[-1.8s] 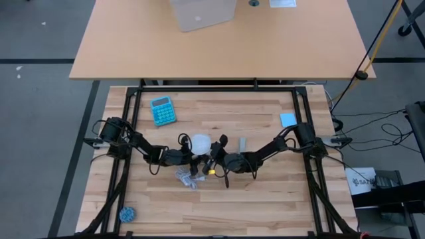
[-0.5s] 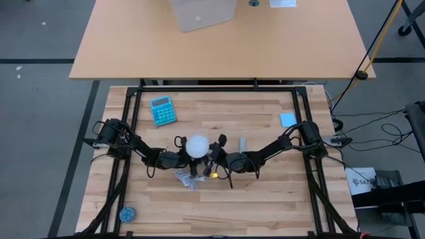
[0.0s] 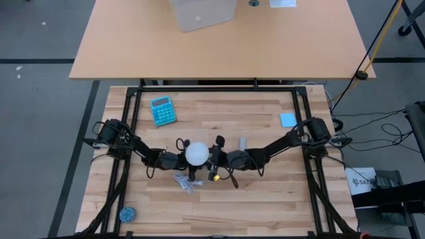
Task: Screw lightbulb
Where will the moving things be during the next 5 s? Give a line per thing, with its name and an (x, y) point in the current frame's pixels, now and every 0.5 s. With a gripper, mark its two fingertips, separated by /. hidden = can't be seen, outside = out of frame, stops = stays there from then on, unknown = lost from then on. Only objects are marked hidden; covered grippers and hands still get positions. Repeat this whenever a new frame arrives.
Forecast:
white light bulb: (197, 154) (197, 160) (199, 161) (200, 161) (200, 160) (201, 155) (201, 149) (200, 146) (200, 145) (199, 146) (199, 150)
robot's left gripper: (208, 156)/(209, 164) (209, 163)/(209, 171) (209, 165)/(208, 173) (209, 165)/(209, 172) (209, 164)/(209, 172) (209, 159)/(209, 167) (209, 151)/(210, 158) (208, 149)/(210, 156) (208, 149)/(210, 156) (208, 149)/(210, 157) (209, 153)/(210, 160)
robot's right gripper: (196, 157)/(198, 150) (198, 166)/(196, 158) (200, 168)/(197, 160) (206, 166)/(203, 153) (220, 149)/(222, 136) (233, 151)/(238, 142) (216, 153)/(222, 145) (202, 157)/(211, 148) (197, 152)/(204, 143) (197, 151)/(201, 145) (202, 154)/(204, 147)

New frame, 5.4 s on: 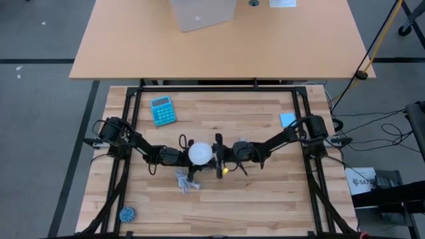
robot's right gripper: (199, 160)/(199, 153) (200, 165)/(198, 155) (208, 168)/(207, 154) (216, 160)/(221, 147) (204, 160)/(212, 149) (197, 152)/(204, 143) (195, 151)/(199, 145) (194, 155)/(198, 147) (196, 161)/(195, 154) (199, 164)/(196, 156) (199, 161)/(197, 149)

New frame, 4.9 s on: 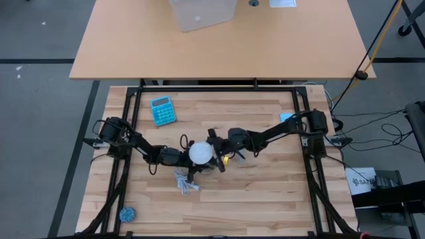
robot's right gripper: (198, 161)/(196, 150) (203, 158)/(203, 145) (211, 161)/(215, 149) (211, 165)/(218, 154) (200, 158)/(209, 149) (194, 152)/(201, 144) (195, 151)/(199, 146) (193, 157)/(196, 151) (199, 163)/(199, 157) (198, 168)/(196, 161) (197, 169)/(195, 159)

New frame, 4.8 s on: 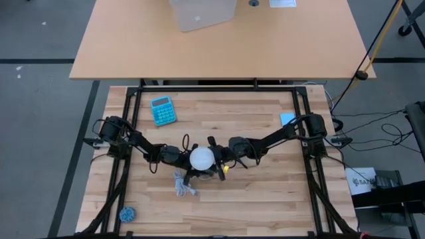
white light bulb: (202, 159) (203, 158) (203, 156) (203, 153) (203, 148) (201, 144) (201, 143) (200, 148) (199, 153) (199, 158) (200, 160)
round lamp socket base: (205, 171) (205, 170) (205, 168) (204, 165) (204, 160) (203, 157) (203, 157) (203, 160) (203, 163) (203, 169) (204, 172)
bundled white power cord: (182, 185) (181, 184) (181, 184) (182, 182) (185, 180) (186, 177) (187, 177) (186, 178) (184, 180) (182, 182) (179, 184)
robot's left gripper: (210, 167)/(208, 174) (210, 165)/(208, 172) (210, 163)/(209, 170) (209, 158)/(210, 165) (208, 152)/(210, 159) (208, 148)/(209, 155) (207, 148)/(209, 154) (208, 150)/(210, 157) (209, 155)/(209, 162) (210, 162)/(209, 170) (209, 167)/(207, 174)
robot's right gripper: (197, 168)/(196, 160) (198, 169)/(196, 157) (202, 165)/(201, 152) (209, 166)/(211, 154) (206, 163)/(213, 152) (200, 155)/(208, 146) (196, 148)/(204, 139) (196, 149)/(201, 142) (194, 153)/(198, 147) (195, 166)/(196, 158) (198, 171)/(195, 164)

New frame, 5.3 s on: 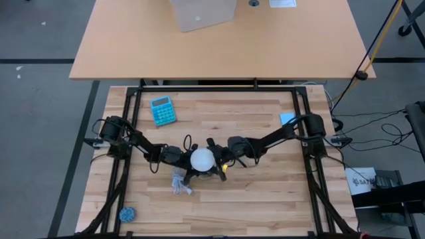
white light bulb: (203, 159) (203, 157) (203, 152) (202, 144) (201, 143) (201, 143) (199, 146) (200, 155) (201, 162) (202, 164) (203, 160)
round lamp socket base: (205, 171) (205, 169) (205, 164) (205, 157) (204, 156) (204, 156) (203, 158) (203, 167) (203, 176) (203, 176) (203, 172)
bundled white power cord: (179, 183) (180, 182) (182, 180) (185, 177) (186, 177) (186, 177) (185, 177) (182, 181) (177, 183) stops
robot's left gripper: (209, 165)/(208, 172) (209, 164)/(208, 171) (209, 156)/(209, 163) (208, 150)/(209, 156) (207, 148)/(209, 155) (207, 148)/(209, 155) (209, 153)/(209, 160) (209, 162)/(208, 170) (208, 173)/(205, 180) (207, 172)/(205, 179) (208, 166)/(206, 174)
robot's right gripper: (199, 173)/(196, 163) (205, 165)/(203, 152) (215, 159)/(218, 146) (213, 160)/(220, 149) (202, 155)/(210, 146) (196, 148)/(204, 139) (194, 150)/(198, 143) (196, 160)/(197, 153) (198, 175)/(195, 168) (199, 178)/(195, 167) (207, 167)/(206, 153)

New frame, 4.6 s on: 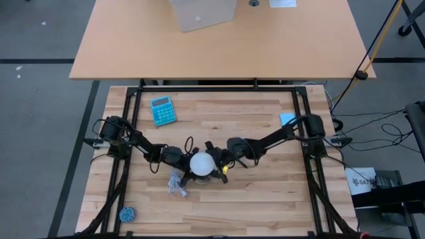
white light bulb: (202, 164) (204, 159) (204, 153) (203, 147) (202, 146) (199, 149) (197, 159) (197, 165) (197, 164) (198, 162) (200, 160)
round lamp socket base: (203, 175) (203, 171) (204, 165) (205, 159) (204, 158) (203, 160) (202, 168) (202, 173) stops
bundled white power cord: (176, 184) (177, 183) (180, 181) (183, 178) (184, 178) (184, 178) (180, 181) (178, 183) stops
robot's left gripper: (208, 170)/(205, 178) (208, 166)/(207, 173) (209, 158)/(209, 166) (208, 152)/(209, 159) (208, 151)/(209, 159) (209, 153)/(209, 161) (209, 161)/(208, 168) (208, 170)/(206, 177) stops
robot's right gripper: (200, 178)/(195, 166) (210, 167)/(210, 153) (215, 165)/(219, 153) (206, 161)/(213, 152) (198, 151)/(206, 142) (194, 152)/(198, 146) (193, 161)/(195, 154) (192, 174)/(191, 166) (193, 174)/(191, 167) (195, 170)/(193, 161) (202, 167)/(201, 158)

